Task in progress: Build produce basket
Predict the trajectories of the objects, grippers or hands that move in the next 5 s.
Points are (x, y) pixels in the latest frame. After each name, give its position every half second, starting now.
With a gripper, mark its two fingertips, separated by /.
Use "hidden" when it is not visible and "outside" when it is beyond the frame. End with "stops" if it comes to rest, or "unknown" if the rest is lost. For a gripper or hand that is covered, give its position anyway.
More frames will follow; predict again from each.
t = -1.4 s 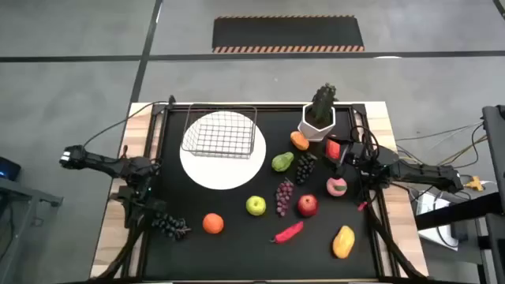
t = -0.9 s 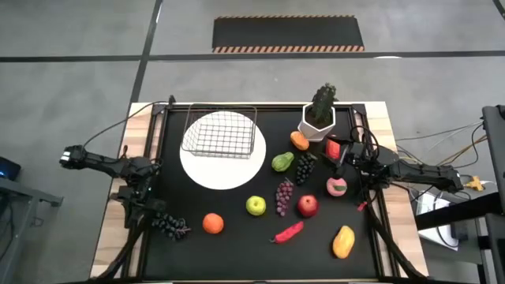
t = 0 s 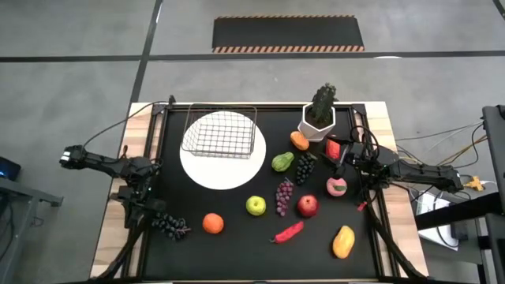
left gripper: (136, 226)/(127, 227) (136, 226)/(127, 227) (136, 226)/(127, 227) (135, 226)/(127, 227) (130, 226)/(124, 227) (128, 214)/(125, 218) (169, 163)/(171, 182) (179, 147)/(188, 170) (181, 143)/(192, 166) (184, 141)/(201, 159) (188, 138)/(209, 157)

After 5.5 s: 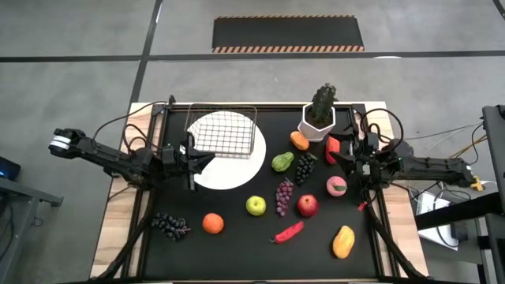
green chayote: (282, 162) (282, 162) (282, 162) (282, 162) (282, 162) (282, 162) (282, 162) (282, 163) hidden hidden (246, 133)
left gripper: (192, 135)/(215, 155) (191, 134)/(214, 154) (190, 134)/(214, 154) (188, 134)/(212, 153) (185, 135)/(210, 152) (181, 135)/(207, 152) stops
right gripper: (328, 133)/(329, 152) (309, 144)/(311, 166) (292, 150)/(295, 171) (284, 151)/(288, 173) (280, 153)/(284, 174) (280, 154)/(285, 173) (280, 155)/(285, 172) (280, 155)/(284, 169) (277, 147)/(281, 162) (265, 136)/(268, 152) (245, 125)/(246, 141)

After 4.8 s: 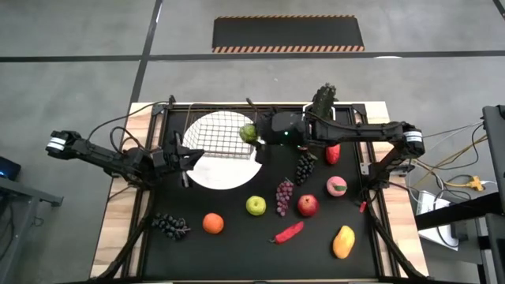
green chayote: (249, 134) (241, 130) (233, 127) hidden hidden (234, 130) stops
left gripper: (179, 134)/(205, 151) (177, 133)/(202, 151) (175, 132)/(200, 150) (174, 132)/(198, 150) (174, 132)/(198, 150) (174, 132)/(198, 150) (174, 132)/(198, 150) (175, 132)/(198, 150) (178, 134)/(201, 152) (190, 140)/(212, 159) (208, 150)/(230, 170)
right gripper: (248, 126)/(249, 143) (240, 123)/(241, 139) (233, 120)/(233, 135) (229, 119)/(229, 134) (231, 121)/(230, 136) (234, 123)/(231, 138) (234, 123)/(231, 138) (235, 120)/(232, 140) (246, 126)/(243, 148) (275, 149)/(272, 173) (286, 156)/(284, 179)

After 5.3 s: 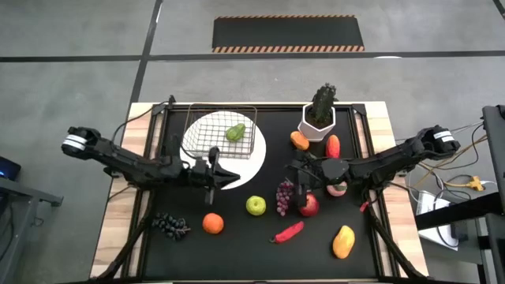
green apple: (256, 206) (256, 206) (256, 206) (256, 206) (256, 207) (258, 205) (269, 210) (256, 186) (236, 155) (216, 125) hidden
left gripper: (219, 155)/(241, 177) (235, 174)/(245, 195) (252, 192)/(250, 213) (255, 197)/(252, 216) (256, 198)/(252, 215) (259, 196)/(254, 215) (268, 199)/(262, 219) (255, 176)/(252, 195) (235, 146)/(236, 164) (215, 116)/(221, 133) (212, 118)/(219, 134)
right gripper: (293, 160)/(291, 182) (297, 161)/(296, 183) (301, 162)/(300, 184) stops

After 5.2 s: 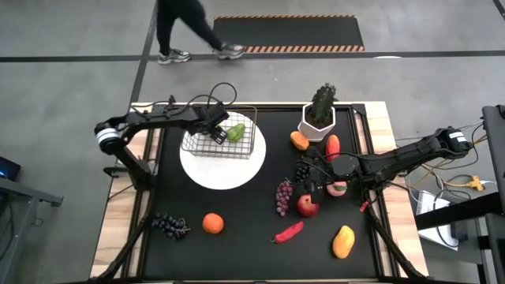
left gripper: (211, 119)/(218, 135) (211, 119)/(218, 135) (209, 117)/(219, 136) (211, 114)/(224, 136) (229, 128)/(238, 147) (242, 144)/(247, 162) stops
right gripper: (302, 162)/(301, 185) (302, 162)/(301, 185) (302, 162)/(301, 185) (302, 162)/(301, 185) (296, 165)/(296, 184) (287, 174)/(290, 185) (290, 173)/(293, 185) (297, 166)/(300, 181) (300, 162)/(305, 177) stops

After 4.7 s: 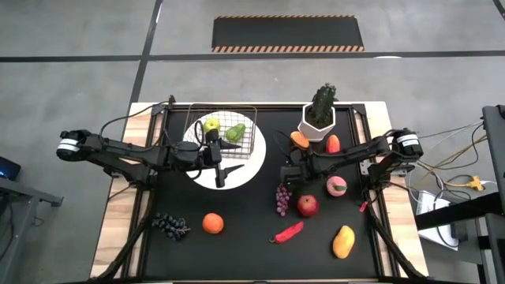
left gripper: (241, 147)/(245, 165) (241, 147)/(245, 165) (241, 148)/(245, 166) (241, 148)/(244, 166) (241, 148)/(244, 166) (241, 148)/(244, 166) (231, 144)/(234, 163) (220, 140)/(223, 160) (222, 153)/(223, 175) (235, 145)/(237, 166) (245, 145)/(247, 165)
right gripper: (300, 162)/(305, 177) (300, 160)/(307, 174) (301, 160)/(308, 174) (300, 161)/(307, 174) (301, 163)/(305, 172) (299, 163)/(303, 172) (275, 160)/(277, 167) (252, 156)/(251, 163) (250, 152)/(249, 158) stops

